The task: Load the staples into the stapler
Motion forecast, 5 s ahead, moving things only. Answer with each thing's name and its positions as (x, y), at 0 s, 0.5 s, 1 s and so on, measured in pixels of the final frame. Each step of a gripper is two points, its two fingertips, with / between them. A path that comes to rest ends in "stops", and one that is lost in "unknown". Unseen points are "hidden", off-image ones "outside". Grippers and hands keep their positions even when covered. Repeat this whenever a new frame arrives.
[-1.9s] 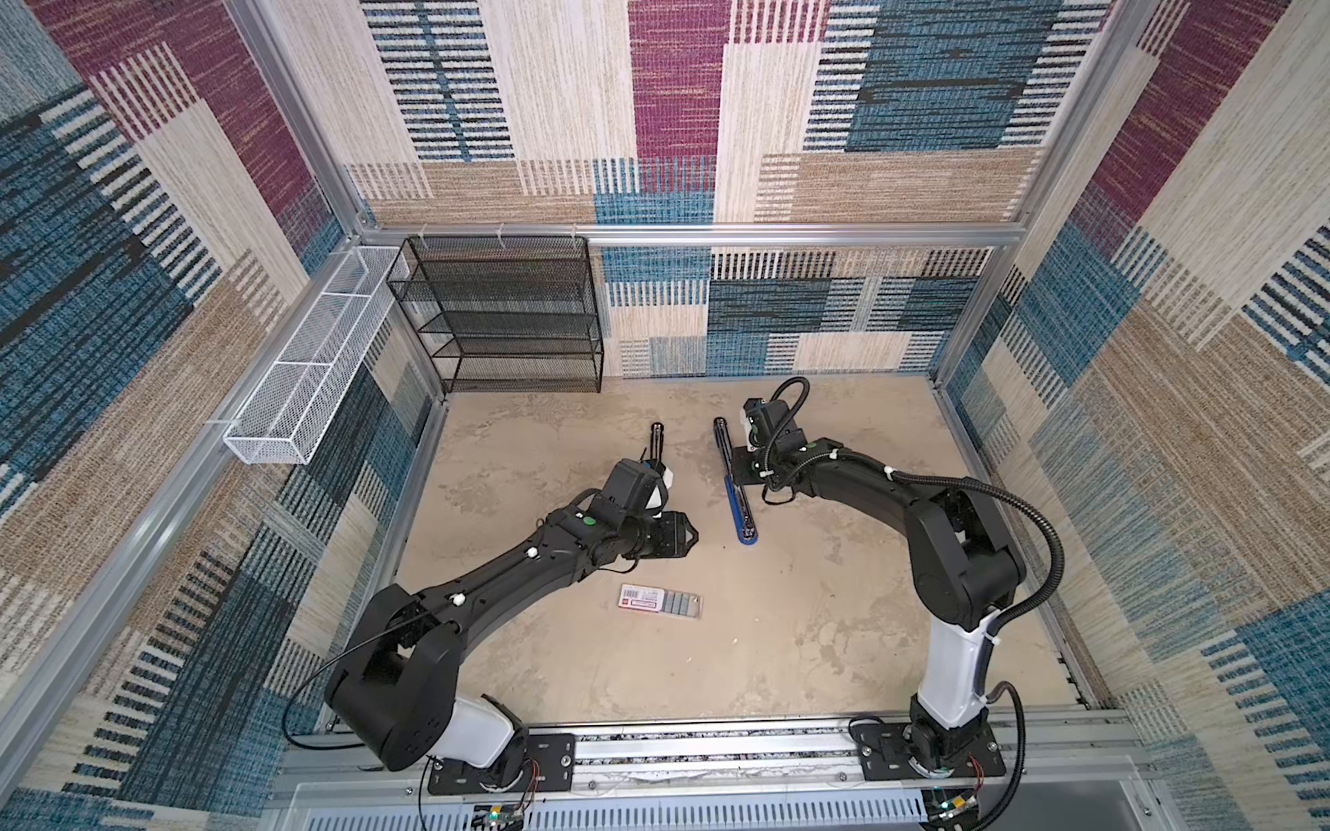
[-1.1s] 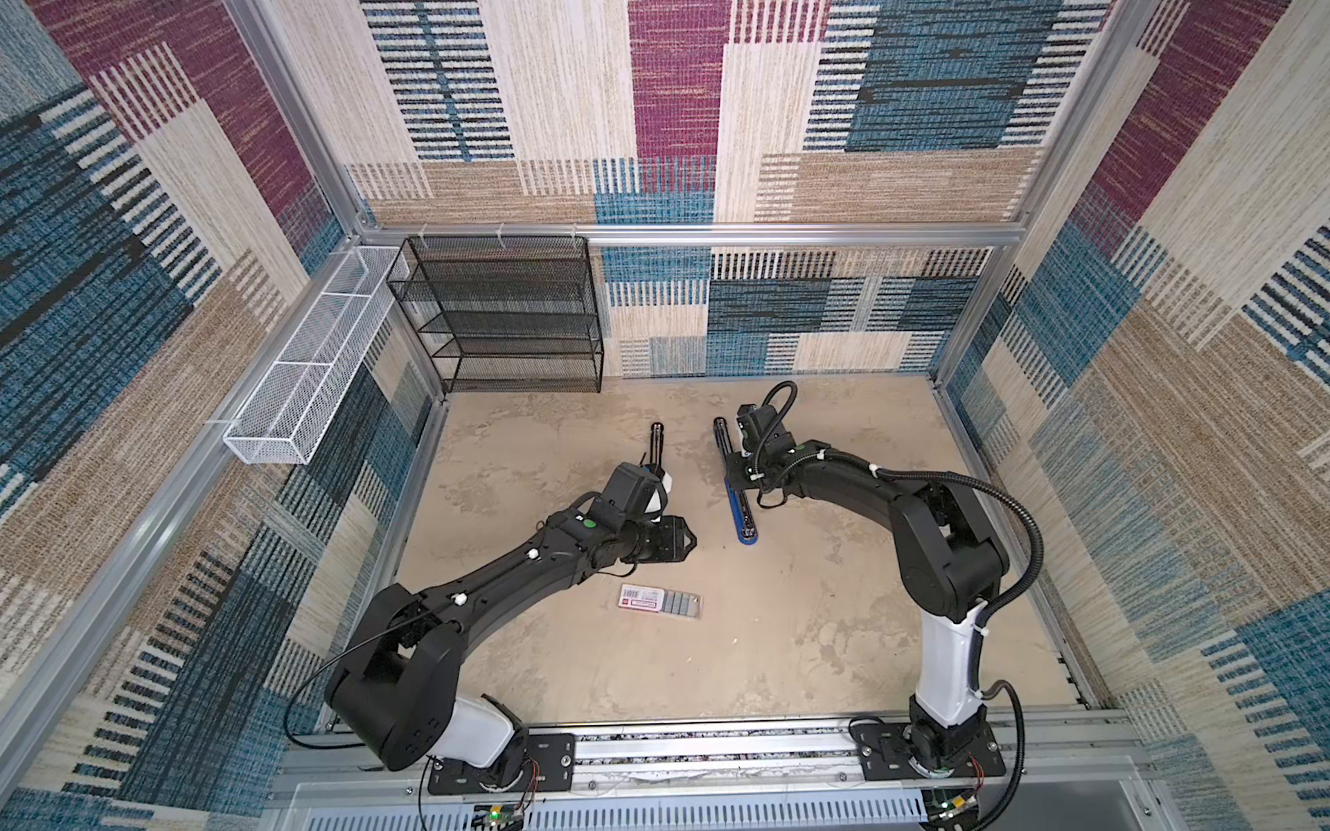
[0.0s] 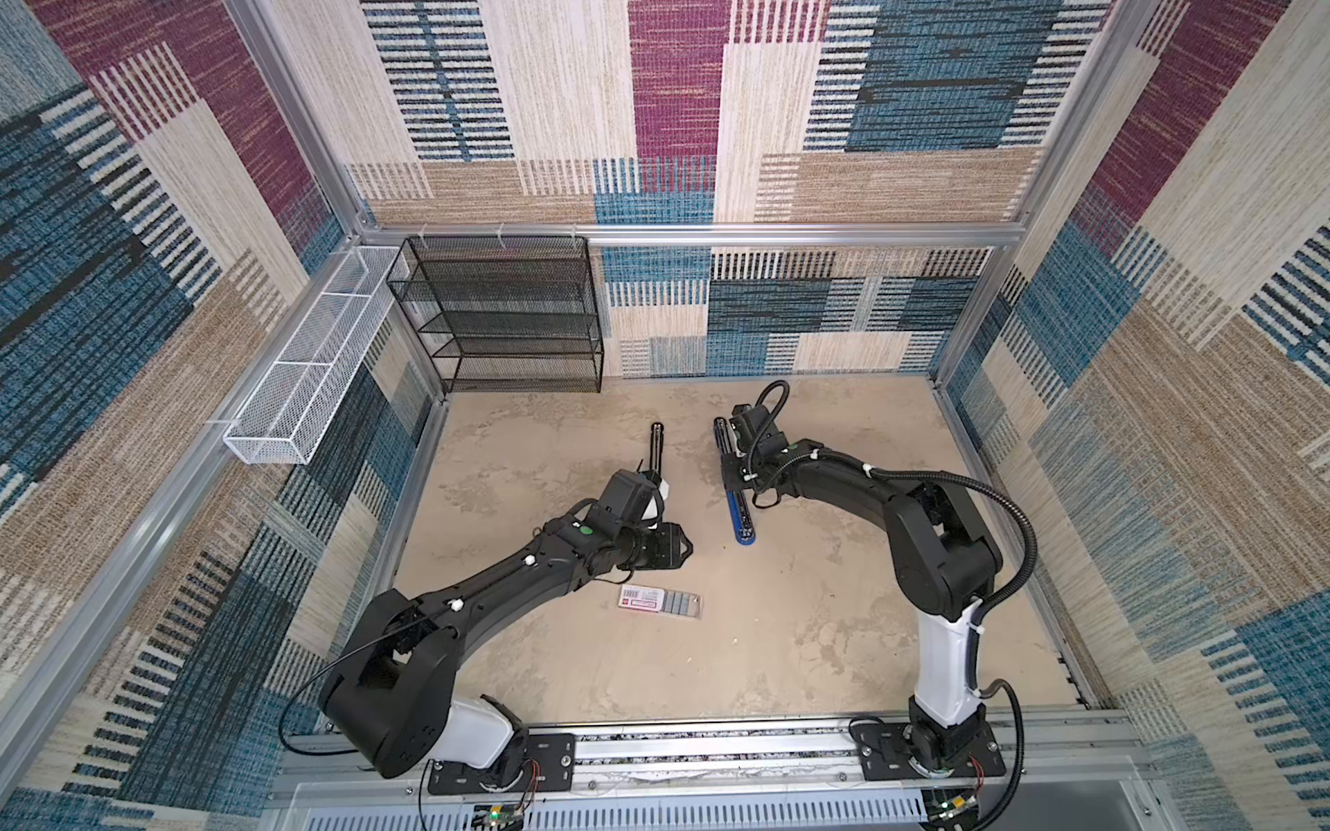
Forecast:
robot's left gripper: (670, 551)/(692, 550) (669, 552)/(691, 550) (668, 552)/(690, 551) (666, 553)/(688, 552) (666, 554)/(688, 552) (667, 555)/(688, 553) (666, 556)/(687, 554) (666, 556)/(687, 554) (660, 549)/(681, 547) (660, 523)/(689, 521) (699, 495)/(727, 497)
robot's right gripper: (731, 470)/(737, 469) (733, 476)/(738, 476) (727, 474)/(742, 472) (717, 472)/(733, 470) (720, 482)/(735, 480) (725, 497)/(739, 494) (731, 517)/(744, 515) (736, 514)/(760, 511) (719, 537)/(737, 533) (714, 523)/(737, 520) (769, 510)/(797, 514)

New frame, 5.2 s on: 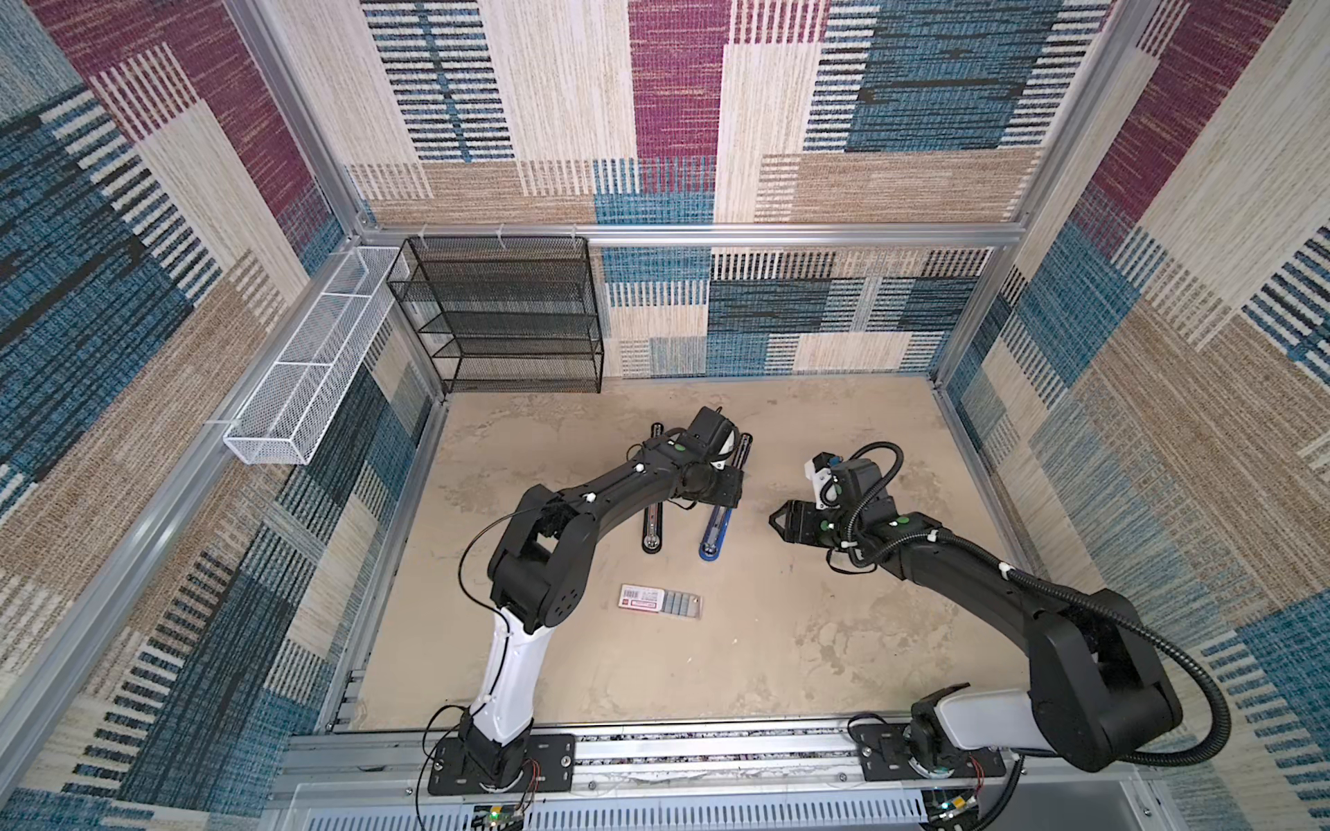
blue stapler: (725, 501) (729, 505) (740, 532) (740, 532) (740, 532) (745, 534) (755, 543) stops
robot's left gripper: (711, 489)/(739, 494) (724, 505)/(739, 511) (729, 529)/(747, 541) (744, 500)/(767, 514) (752, 497)/(765, 505) (760, 502)/(770, 508) (773, 513)/(783, 519) (779, 516)/(793, 525) (763, 518)/(781, 530) (699, 554)/(723, 568) (692, 571)/(715, 585)
robot's right gripper: (771, 519)/(799, 523) (778, 524)/(806, 529) (792, 529)/(821, 536) (803, 522)/(829, 533) (802, 511)/(825, 524) (798, 490)/(816, 509) (794, 474)/(803, 494) stops

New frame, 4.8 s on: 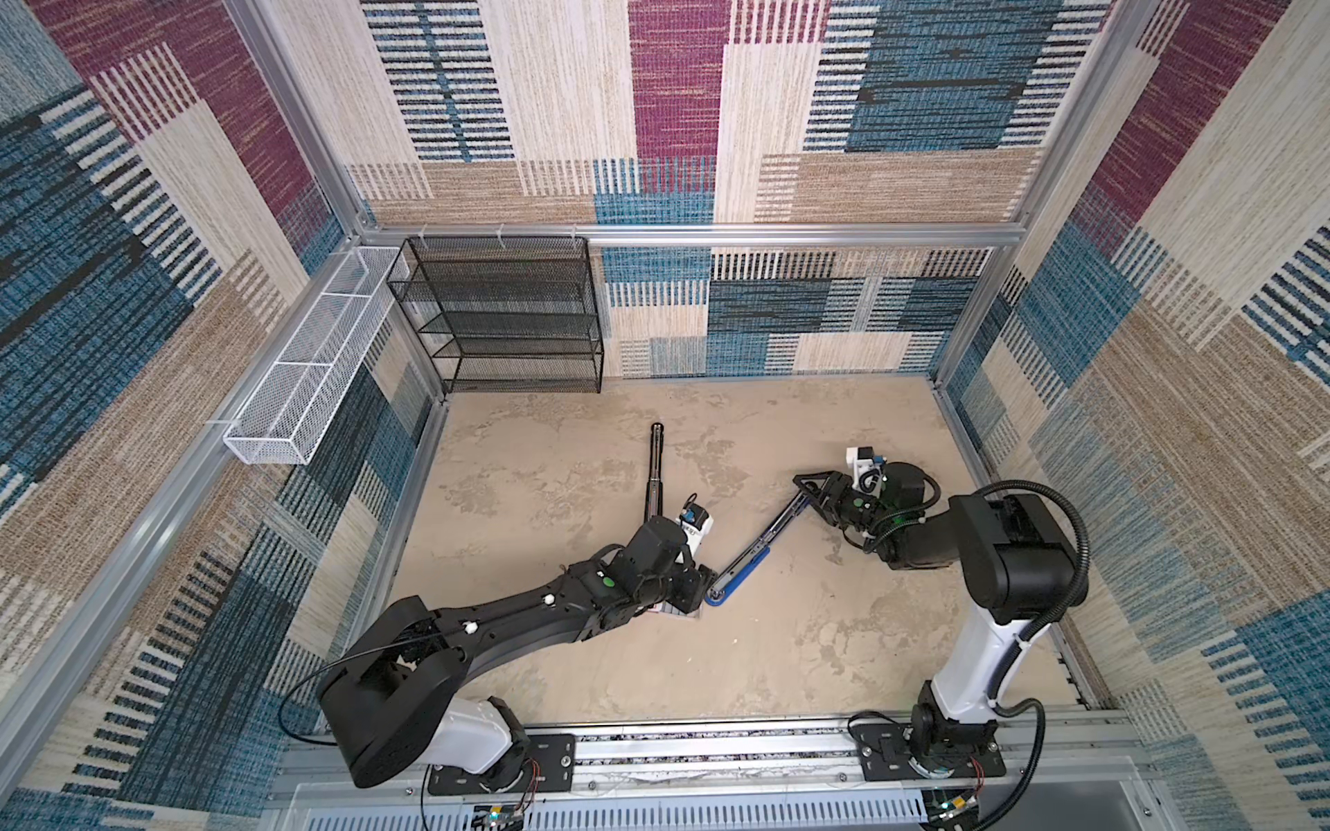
robot's left gripper: (691, 563)/(715, 577) (697, 575)/(719, 589) (710, 581)/(727, 594) (718, 586)/(725, 592) (718, 584)/(725, 589) (718, 580)/(725, 585) (719, 576)/(726, 582) (721, 573)/(728, 578) stops
robot's right gripper: (796, 478)/(802, 490) (796, 478)/(802, 490) (795, 475)/(802, 487) (796, 474)/(803, 486) (798, 473)/(806, 484) (792, 470)/(802, 478) (774, 474)/(787, 477) (761, 485)/(777, 483) (750, 493)/(767, 488) (742, 502)/(760, 495) (733, 513)/(752, 504)

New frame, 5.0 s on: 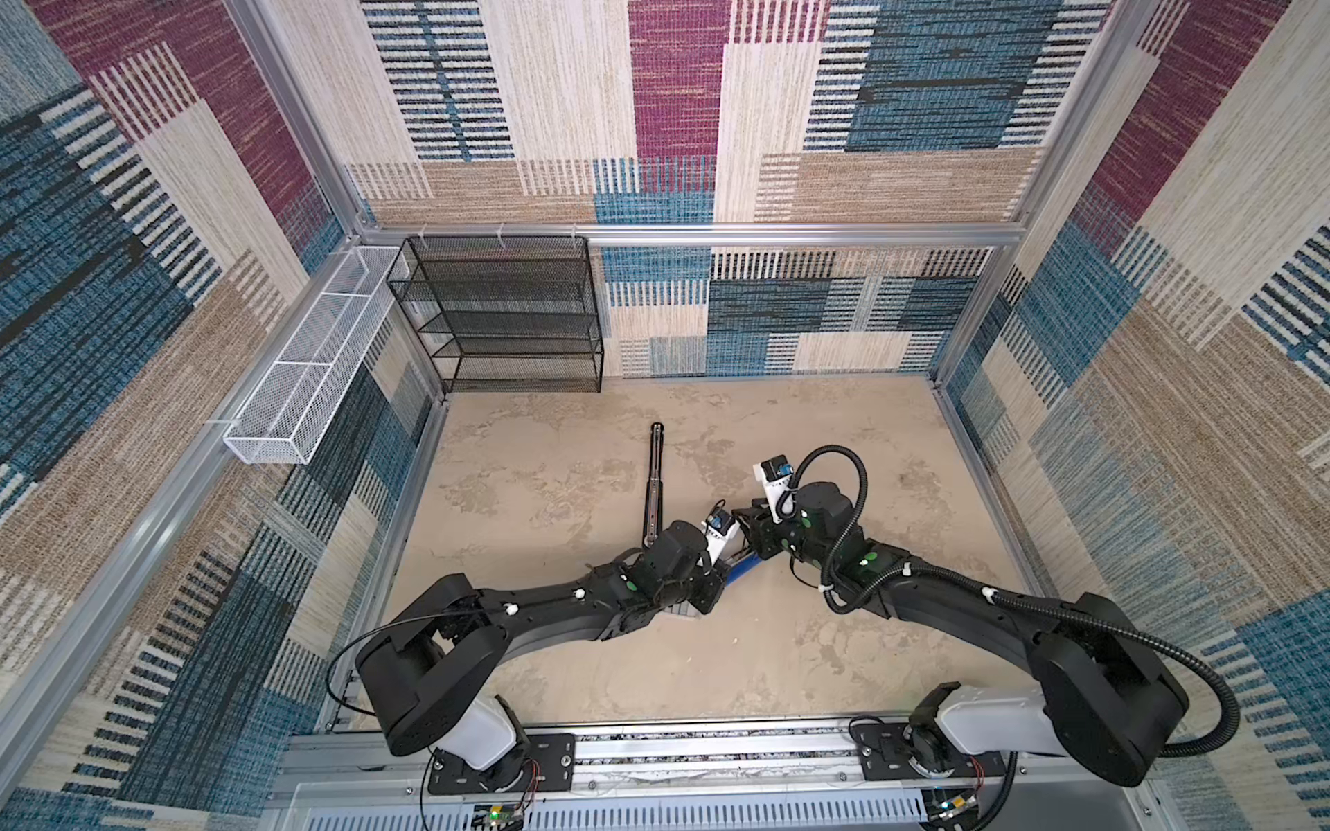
blue stapler: (738, 565) (735, 567) (734, 565) (738, 556) (748, 542) (750, 541) (750, 540) (753, 540) (757, 538) (758, 530) (752, 499)
robot's left gripper: (722, 564)/(728, 569) (722, 561)/(729, 567) (723, 557)/(730, 562) (723, 552)/(731, 557) (730, 553)/(738, 559) (718, 547)/(739, 562) (724, 532)/(750, 549) (733, 547)/(743, 554) (735, 547)/(747, 556) (735, 538)/(747, 545) (740, 499)/(753, 505)
robot's right gripper: (733, 513)/(751, 505) (724, 527)/(745, 515) (720, 537)/(747, 521) (751, 522)/(786, 513) (768, 523)/(805, 518) (773, 519)/(810, 515) (774, 521)/(810, 518) (776, 525)/(812, 522) (777, 526)/(813, 523) (780, 522)/(816, 519) (787, 520)/(824, 519)

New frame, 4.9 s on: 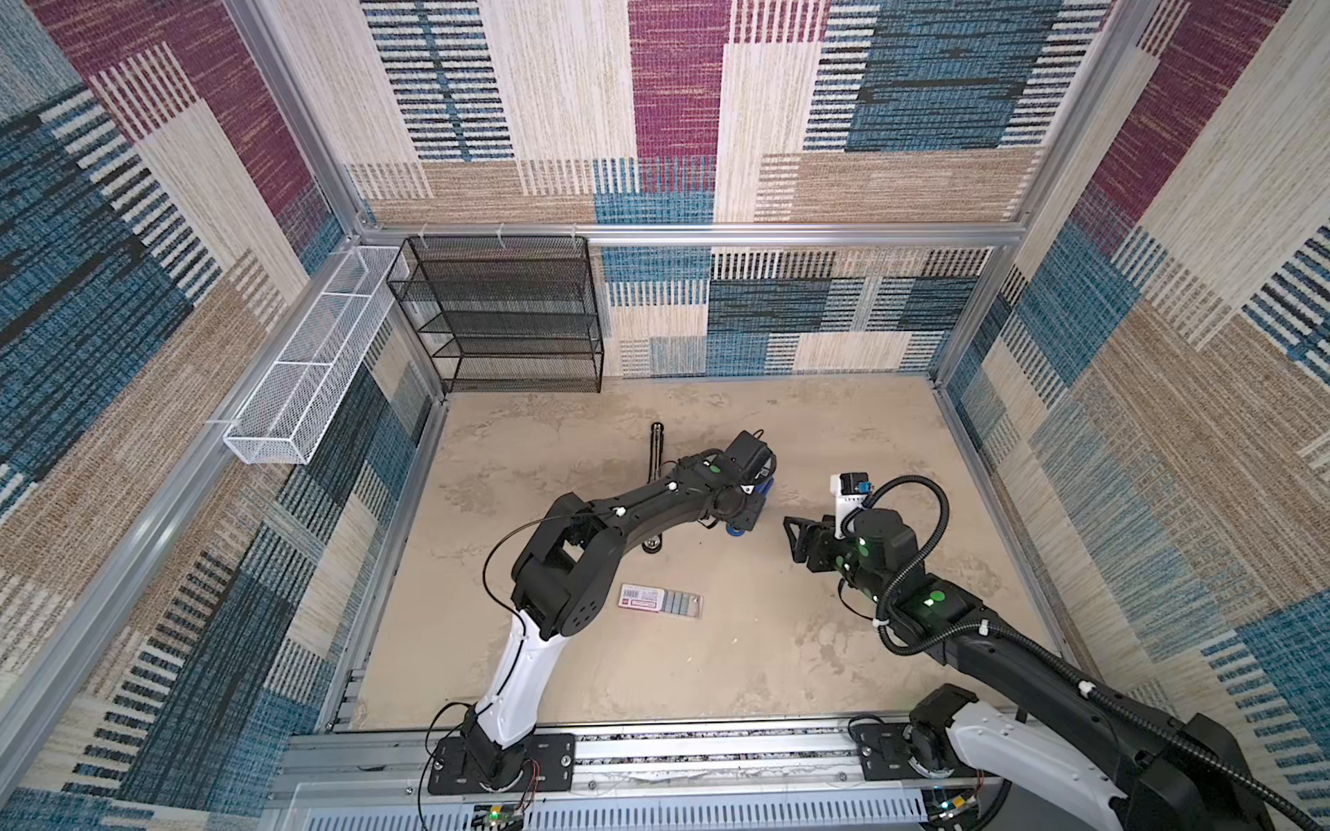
blue stapler: (750, 505) (759, 482) stops
robot's left gripper: (736, 506)/(749, 512) (748, 485)/(765, 491) (720, 485)/(743, 493) (675, 550)/(694, 555) (683, 594)/(694, 596) (686, 606)/(697, 608) (686, 609)/(693, 610) (686, 608)/(692, 609) (686, 610)/(689, 611) (687, 609)/(688, 609) (685, 565)/(685, 566)
robot's right gripper: (786, 520)/(823, 519) (789, 523)/(826, 522) (778, 523)/(810, 521) (739, 550)/(757, 541) (735, 571)/(751, 561) (737, 574)/(754, 564) (738, 571)/(755, 561) (740, 570)/(757, 560) (740, 570)/(758, 561) (743, 567)/(760, 558) (754, 513)/(770, 509)

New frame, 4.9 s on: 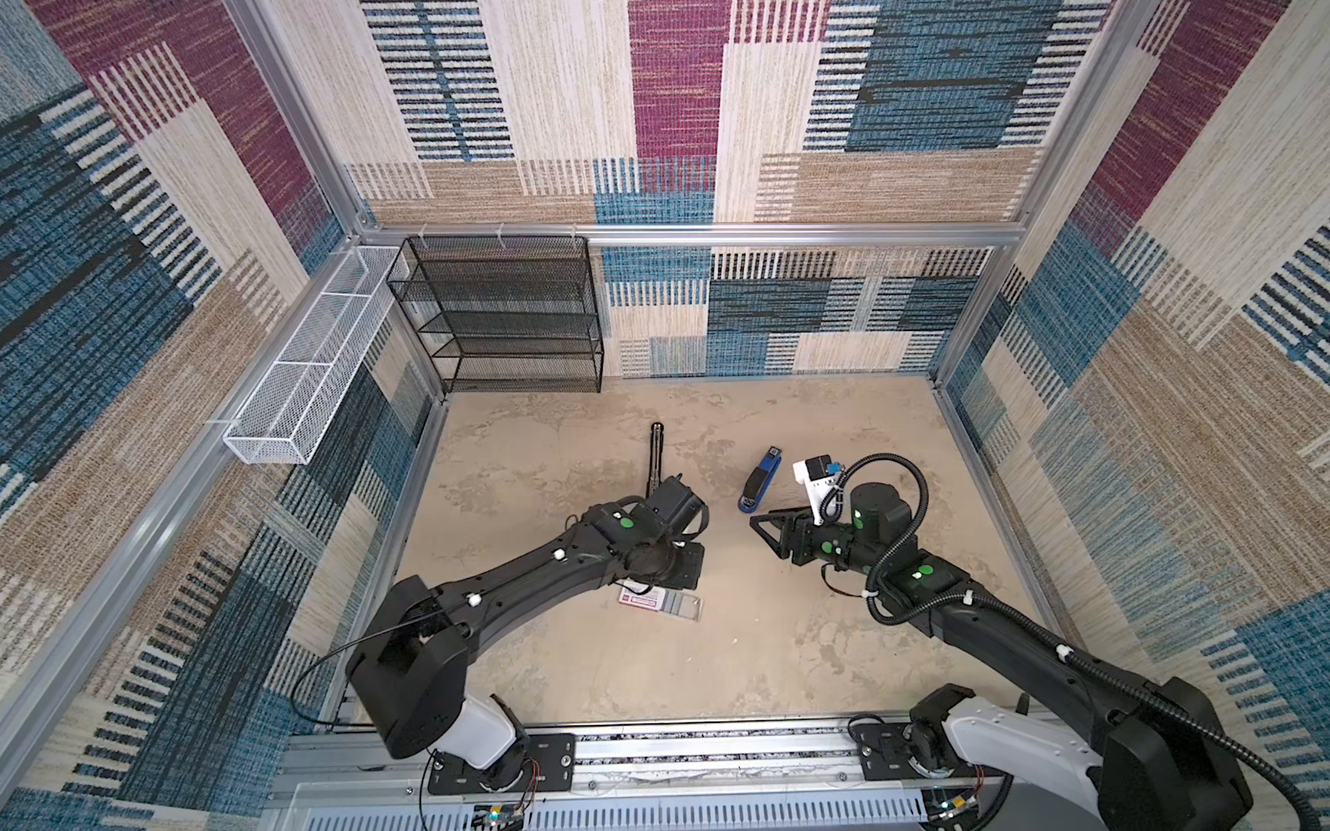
robot's left gripper: (687, 574)/(688, 574) (701, 527)/(702, 527) (726, 517)/(727, 517) stops
robot's right gripper: (752, 520)/(769, 515) (746, 495)/(754, 494) (747, 492)/(743, 491) (741, 497)/(735, 496) stops

